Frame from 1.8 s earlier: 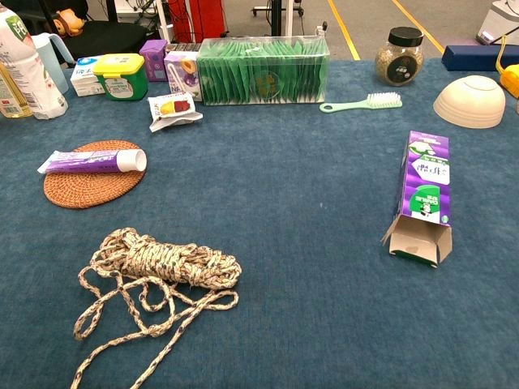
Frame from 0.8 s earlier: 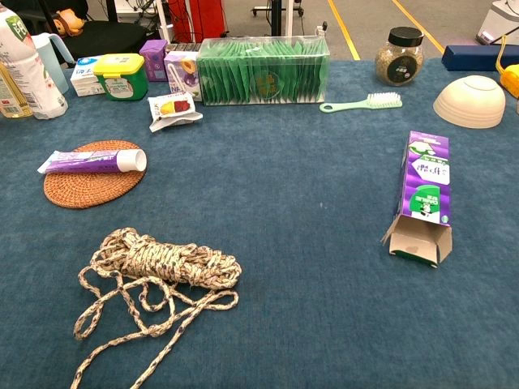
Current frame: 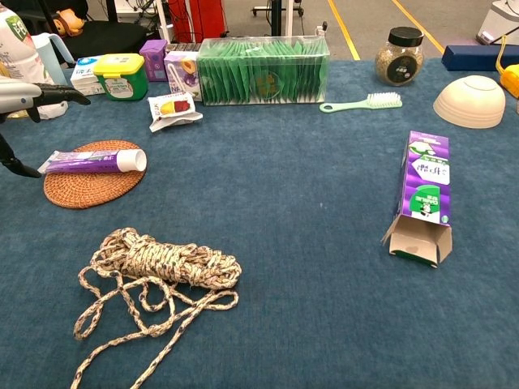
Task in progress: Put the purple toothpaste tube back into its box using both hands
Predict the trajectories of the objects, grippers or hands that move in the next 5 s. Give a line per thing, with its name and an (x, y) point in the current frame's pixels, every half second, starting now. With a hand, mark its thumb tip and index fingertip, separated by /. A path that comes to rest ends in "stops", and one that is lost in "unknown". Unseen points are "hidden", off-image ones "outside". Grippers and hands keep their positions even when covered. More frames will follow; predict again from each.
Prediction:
purple toothpaste tube: (94, 161) (94, 161) (94, 161) (94, 161) (96, 162) (90, 152) (72, 129) (48, 104) (23, 95) (10, 103) (5, 108)
left robot hand: (40, 176)/(89, 103) (59, 173)/(88, 139) (75, 174)/(101, 142) (88, 178)/(105, 150) (94, 176)/(104, 151) (91, 165)/(96, 141) (73, 143)/(78, 118) (46, 119)/(53, 92) (16, 110)/(26, 83) (3, 117)/(12, 90) (0, 123)/(7, 96)
right robot hand: outside outside outside outside outside outside outside outside (500, 186)/(399, 132) (489, 187)/(399, 149) (472, 190)/(402, 174)

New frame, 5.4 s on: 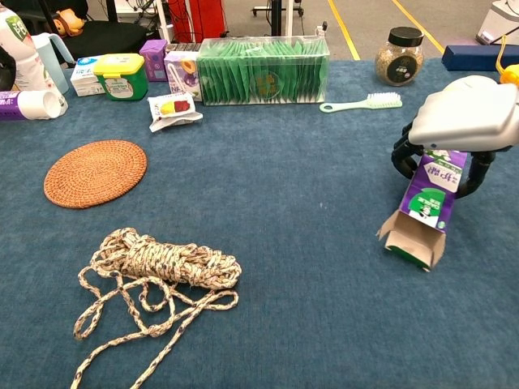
purple toothpaste tube: (1, 105) (10, 100) (46, 86) (88, 86) (136, 100) (144, 103) (157, 104) (162, 106) (174, 112) (184, 109) (186, 102)
purple toothpaste box: (429, 196) (411, 166) (394, 139) (336, 132) (303, 138) (323, 130) (324, 135) (319, 135) (311, 135) (307, 138) (284, 133)
left robot hand: (0, 120)/(2, 93) (6, 114)/(12, 87) (39, 102)/(52, 72) (86, 101)/(100, 72) (132, 115)/(148, 88) (143, 118)/(159, 92) (157, 121)/(170, 93) (166, 124)/(177, 96) (179, 130)/(188, 101) (192, 130)/(201, 101) (187, 122)/(200, 93)
right robot hand: (455, 195)/(413, 177) (436, 174)/(404, 145) (410, 151)/(386, 115) (351, 149)/(334, 108) (317, 154)/(302, 113) (332, 148)/(322, 107) (333, 155)/(326, 112) (328, 154)/(324, 112) (319, 156)/(315, 113) (313, 154)/(312, 114) (292, 150)/(296, 111)

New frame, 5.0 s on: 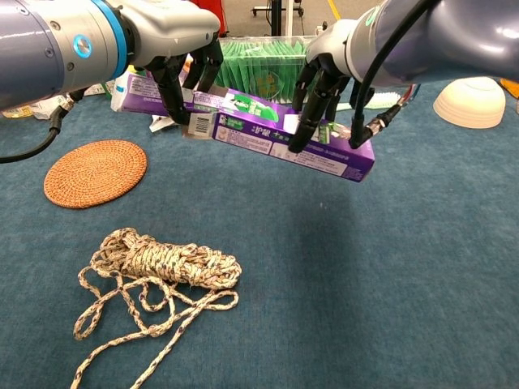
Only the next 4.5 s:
purple toothpaste tube: (186, 102) (194, 93) (218, 87) (239, 84) hidden hidden hidden hidden hidden hidden
purple toothpaste box: (284, 133) (274, 124) (280, 114) (295, 95) (335, 93) (385, 126) (402, 151) (408, 166) stops
left robot hand: (187, 122)/(200, 93) (186, 109)/(207, 85) (187, 101)/(224, 40) (161, 75)/(205, 0) (77, 43)/(104, 0) (11, 53)/(28, 0) outside outside outside outside
right robot hand: (292, 150)/(296, 111) (281, 140)/(286, 101) (285, 129)/(291, 91) (301, 108)/(309, 73) (342, 106)/(345, 72) (391, 142)/(383, 105) (407, 167)/(392, 130) (415, 176)/(394, 138) (443, 160)/(410, 109) (479, 141)/(434, 72)

